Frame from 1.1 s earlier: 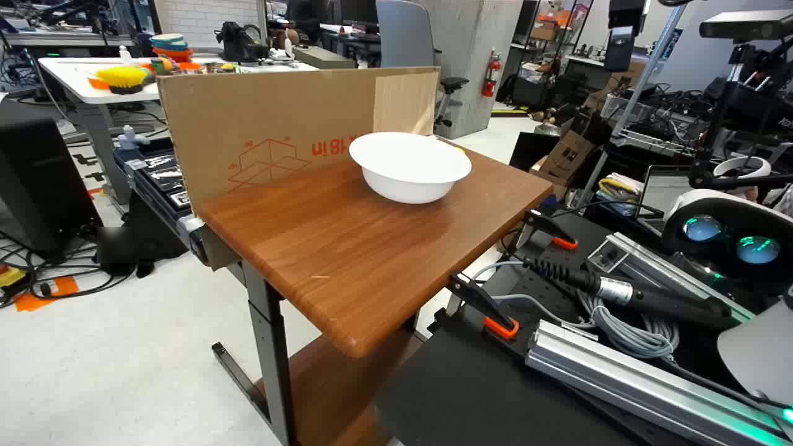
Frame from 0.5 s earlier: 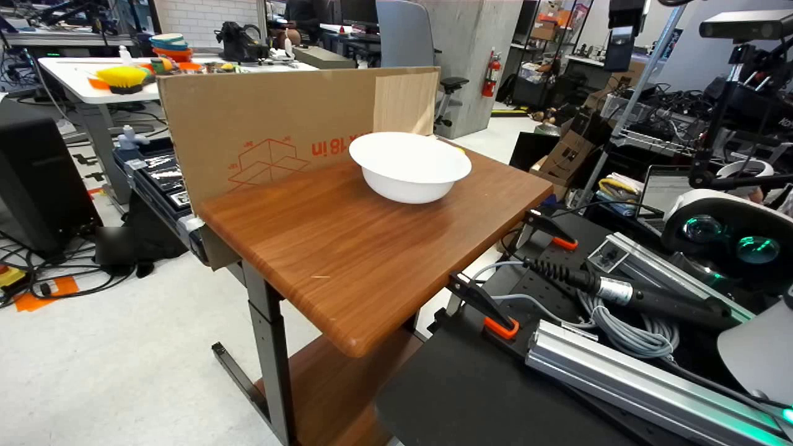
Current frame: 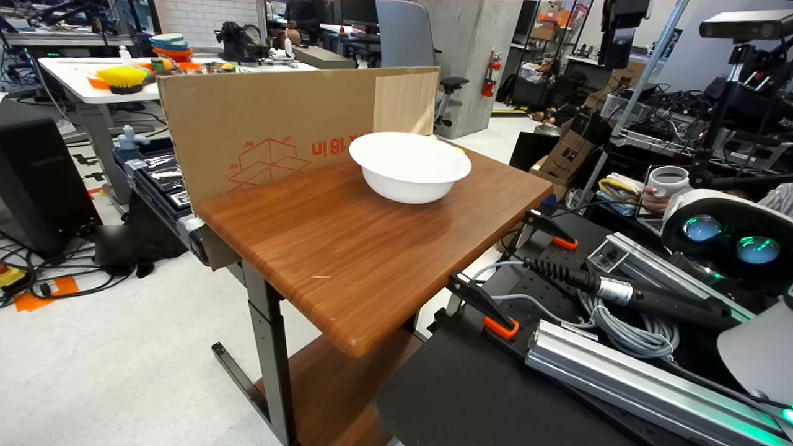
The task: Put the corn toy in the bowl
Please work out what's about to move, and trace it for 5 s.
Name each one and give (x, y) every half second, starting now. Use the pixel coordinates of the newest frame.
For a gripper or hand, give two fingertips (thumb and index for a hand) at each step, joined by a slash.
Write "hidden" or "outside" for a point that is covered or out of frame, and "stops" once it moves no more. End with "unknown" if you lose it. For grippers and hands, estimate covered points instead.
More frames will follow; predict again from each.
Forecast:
human hand: (660, 188)/(646, 192) (680, 184)/(669, 190) outside (627, 212)/(614, 219) (613, 216)/(598, 222) outside outside outside outside outside outside
gripper: (606, 63)/(614, 68) (554, 63)/(575, 67) (529, 59)/(545, 65) (489, 75)/(491, 81) (483, 100)/(496, 105) (455, 104)/(470, 112) (446, 121)/(450, 131) (450, 134)/(445, 145) (424, 131)/(420, 144) (429, 140)/(425, 152) (444, 148)/(440, 158)

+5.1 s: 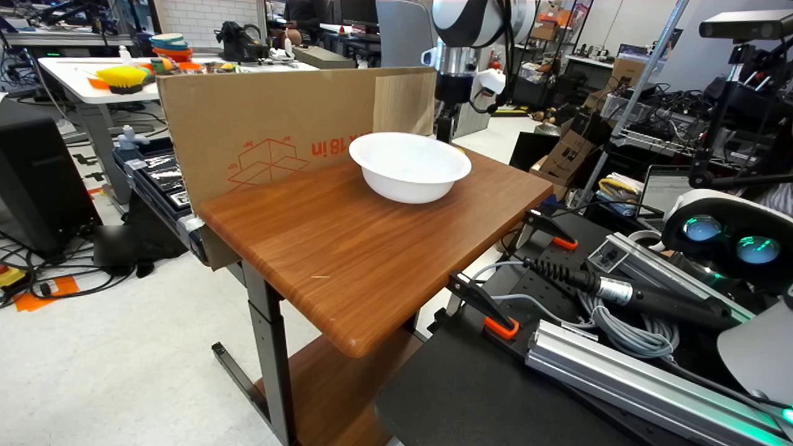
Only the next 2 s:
yellow corn toy: hidden hidden (427, 121) (418, 147) (429, 165)
gripper: (445, 150)/(442, 158) (444, 149)/(442, 153) (425, 118)/(423, 123) (414, 151)/(416, 158) (426, 164)/(430, 174)

